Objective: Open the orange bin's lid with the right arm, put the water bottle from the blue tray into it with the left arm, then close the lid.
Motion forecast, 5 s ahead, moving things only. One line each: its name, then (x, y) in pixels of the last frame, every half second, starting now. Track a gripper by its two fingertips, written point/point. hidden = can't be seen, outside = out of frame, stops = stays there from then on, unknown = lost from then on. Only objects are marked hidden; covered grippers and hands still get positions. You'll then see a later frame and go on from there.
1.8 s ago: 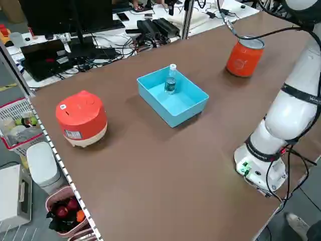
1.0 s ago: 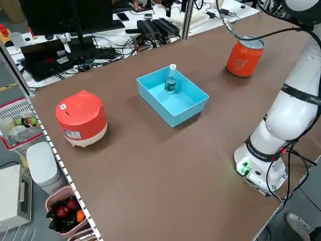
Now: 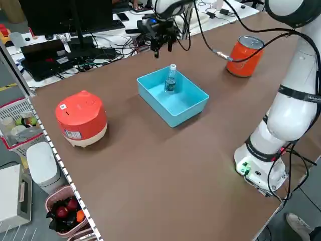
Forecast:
clear water bottle: (171, 79) (171, 79) (171, 80) (170, 80) (170, 78) (172, 67) (173, 57) (199, 43) (224, 29) (239, 28) (246, 35)
round grey bin lid: (251, 42) (251, 42) (251, 42) (251, 42) (251, 42) (251, 42) (251, 42) (253, 39) (255, 35) stops
left gripper: (156, 57)/(170, 51) (161, 68)/(173, 62) (164, 72)/(174, 66) (166, 73)/(174, 69) (168, 72)/(174, 68) (169, 58)/(176, 55) (171, 45)/(178, 43) (198, 31)/(205, 29) (226, 18)/(232, 15) (241, 17)/(247, 14) (249, 25)/(254, 22)
right gripper: outside (258, 30)/(260, 30) (254, 34)/(257, 34) (250, 38)/(252, 38) (246, 42)/(249, 42) (246, 42)/(248, 41) (246, 42)/(248, 41) outside outside outside outside

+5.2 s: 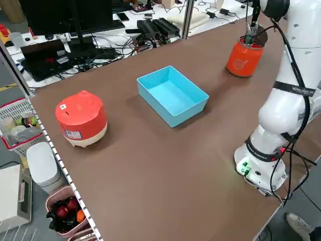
round grey bin lid: (257, 34) (257, 34) (257, 34) (257, 34) (257, 34) (257, 35) (255, 36) (254, 39) (252, 41) stops
left gripper: (252, 28)/(256, 26) (246, 23)/(255, 19) (232, 19)/(243, 14) (203, 16)/(215, 12) (180, 14)/(192, 10) (176, 15)/(189, 11) (173, 16)/(187, 11) (170, 16)/(185, 11) (168, 16)/(182, 11) stops
right gripper: outside outside outside outside outside (258, 27)/(260, 27) (256, 30)/(258, 29) (253, 35)/(255, 34) (250, 39)/(252, 39) (252, 35)/(255, 35) (258, 25)/(261, 25)

